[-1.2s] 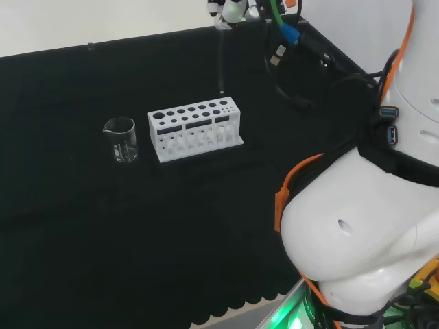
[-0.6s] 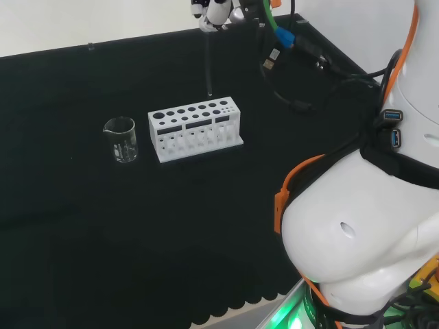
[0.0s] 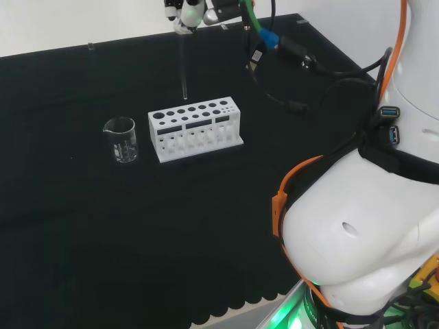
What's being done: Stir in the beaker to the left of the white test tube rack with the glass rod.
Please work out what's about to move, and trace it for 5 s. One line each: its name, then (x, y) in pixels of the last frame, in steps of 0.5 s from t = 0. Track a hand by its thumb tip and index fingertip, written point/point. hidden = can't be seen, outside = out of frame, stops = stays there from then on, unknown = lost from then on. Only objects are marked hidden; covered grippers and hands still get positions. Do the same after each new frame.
glass rod: (182, 60) (166, 62) (150, 64) (125, 70) (114, 77) (114, 86) (113, 94) (109, 101) (106, 107) (110, 109) (120, 109)
five-fingered robot hand: (187, 27)/(178, 28) (168, 28)/(159, 29) (149, 29)/(141, 31) (125, 34)/(117, 35) (114, 41)/(105, 41) (114, 51)/(104, 51) (112, 60)/(103, 60) (108, 67)/(99, 67) (104, 73)/(95, 73) (110, 76)/(102, 76) (123, 75)/(115, 75)

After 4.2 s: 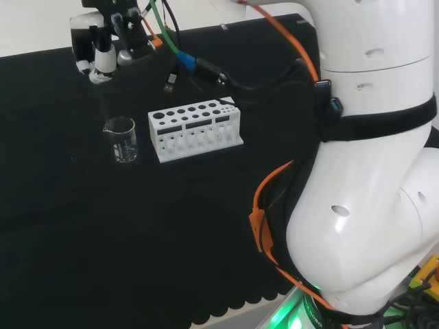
glass rod: (104, 110) (114, 109) (124, 109) (125, 110) (114, 115) (110, 115) (121, 112) (128, 114) (119, 116) (110, 115) (121, 110)
five-fingered robot hand: (102, 76)/(94, 76) (115, 75)/(107, 76) (129, 75)/(120, 75) (130, 76)/(122, 77) (115, 81)/(107, 81) (108, 82)/(100, 82) (122, 79)/(114, 80) (131, 80)/(123, 81) (121, 83)/(112, 83) (110, 81)/(102, 82) (120, 76)/(112, 77)

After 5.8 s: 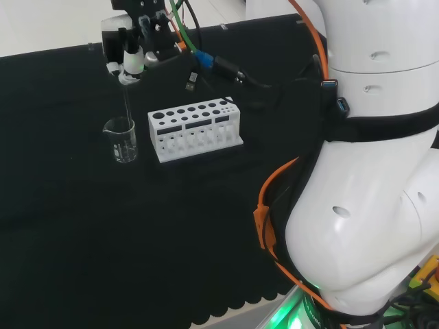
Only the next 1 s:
five-fingered robot hand: (132, 77)/(123, 77) (126, 76)/(117, 77) (122, 75)/(113, 76)

